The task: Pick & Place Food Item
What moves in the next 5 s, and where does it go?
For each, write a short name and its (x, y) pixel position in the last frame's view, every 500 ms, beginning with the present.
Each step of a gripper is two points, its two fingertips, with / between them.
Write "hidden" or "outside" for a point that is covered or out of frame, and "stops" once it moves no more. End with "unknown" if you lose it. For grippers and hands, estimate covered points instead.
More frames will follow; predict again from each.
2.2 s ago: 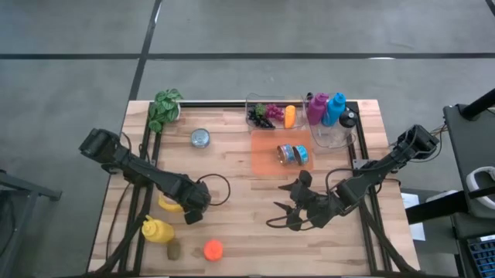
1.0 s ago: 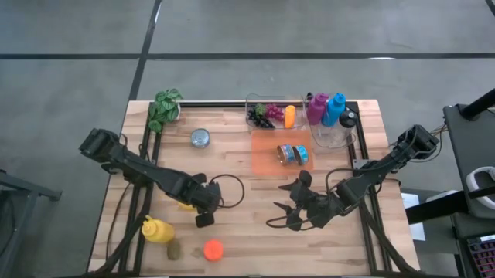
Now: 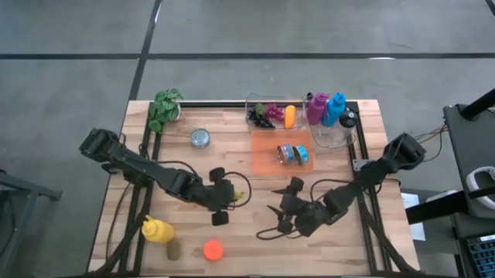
yellow banana: (228, 198) (240, 194) (246, 192) (248, 192) (249, 195) stops
robot's left gripper: (236, 195)/(237, 199) (250, 194)/(250, 198) (254, 196)/(254, 200) (254, 197)/(253, 201) (254, 198)/(253, 202) (254, 197)/(253, 202) (254, 196)/(253, 204) (255, 194)/(253, 209) (254, 191)/(252, 211) (250, 187)/(247, 210) (237, 186)/(234, 207)
robot's right gripper: (268, 205)/(272, 192) (255, 206)/(259, 193) (248, 207)/(252, 194) (247, 207)/(251, 193) (244, 207)/(247, 193) (243, 205)/(245, 198) stops

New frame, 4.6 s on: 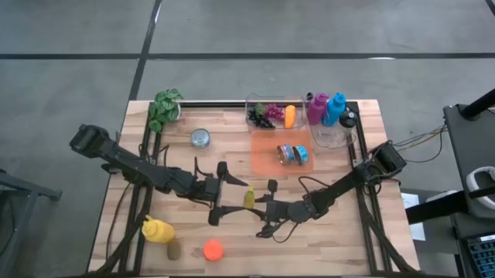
yellow banana: (249, 198) (250, 197) (257, 155) (264, 126) (269, 115) (274, 105) (273, 112) (272, 116) stops
robot's left gripper: (248, 186)/(245, 209) (235, 188)/(231, 209) (229, 200)/(224, 219) (228, 201)/(223, 220) (228, 200)/(223, 220) (228, 200)/(222, 221) (228, 201)/(223, 220) (228, 200)/(222, 220) (228, 200)/(222, 220) (228, 200)/(223, 219) (226, 195)/(223, 207)
robot's right gripper: (244, 206)/(245, 202) (244, 204)/(245, 200) (255, 166)/(256, 162) (264, 133)/(266, 130) (275, 116)/(277, 114) (276, 117)/(279, 115) (275, 119)/(281, 113) (270, 121)/(276, 114) (267, 147)/(268, 144) (266, 156)/(266, 156) (266, 156)/(266, 156)

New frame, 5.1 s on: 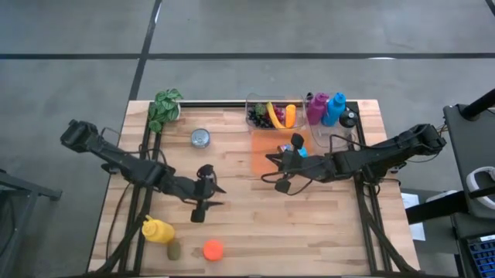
robot's left gripper: (226, 193)/(224, 204) (224, 178)/(225, 184) (209, 146)/(213, 149) (204, 136)/(209, 139) (205, 140)/(209, 142) (203, 135)/(207, 137) (199, 137)/(204, 139) (200, 138)/(205, 140) (202, 141)/(207, 143) (206, 147)/(210, 149) (210, 156)/(214, 159)

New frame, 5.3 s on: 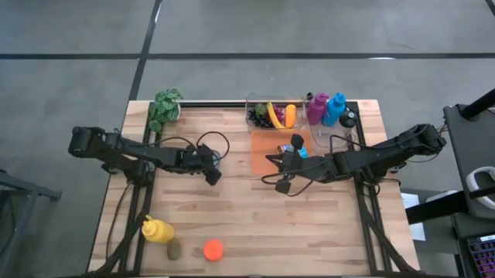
silver tin can: (211, 158) (213, 162) (214, 162) (218, 165) (228, 180) (236, 195) (240, 204) (238, 206) stops
robot's left gripper: (212, 162)/(215, 166) (216, 173)/(219, 177) (213, 159)/(217, 163) (217, 163)/(221, 167) (224, 180)/(227, 184) (236, 193)/(238, 199) (240, 203)/(241, 209) (234, 204)/(235, 210) (225, 199)/(226, 206) stops
robot's right gripper: (266, 157)/(266, 157) (266, 157)/(266, 157) (266, 157)/(266, 157) (266, 157)/(266, 157) (266, 157)/(266, 157) (265, 160)/(265, 160) (264, 175)/(264, 175) (263, 189)/(263, 189) (255, 205)/(255, 205) (247, 216)/(247, 216) (245, 215)/(245, 215)

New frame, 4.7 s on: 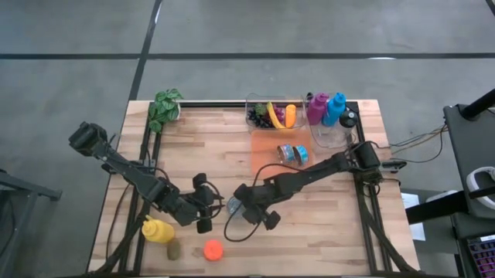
silver tin can: (237, 207) (237, 206) (236, 205) (236, 205) (237, 205) (238, 205) (240, 205) (243, 204) (245, 204) (253, 211) (252, 220)
robot's right gripper: (247, 216)/(247, 216) (245, 214)/(245, 214) (245, 213)/(245, 213) (245, 213)/(245, 213) (245, 213)/(245, 213) (247, 213)/(247, 213) (250, 212)/(250, 212) (252, 212)/(252, 212) (255, 212)/(255, 212) (258, 213)/(258, 213) (259, 212)/(259, 212)

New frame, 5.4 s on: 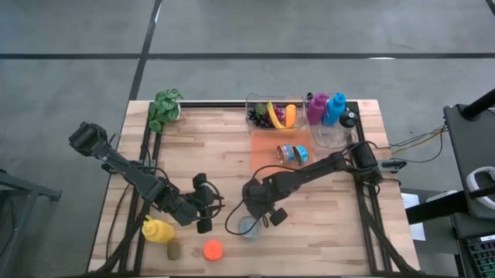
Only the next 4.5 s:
robot's right gripper: (258, 209)/(258, 209) (257, 206)/(257, 206) (251, 210)/(251, 210) (249, 213)/(249, 213) (249, 214)/(249, 214) (250, 214)/(250, 214) (251, 219)/(251, 219) (251, 224)/(251, 223) (249, 220)/(249, 220) (249, 219)/(249, 219)

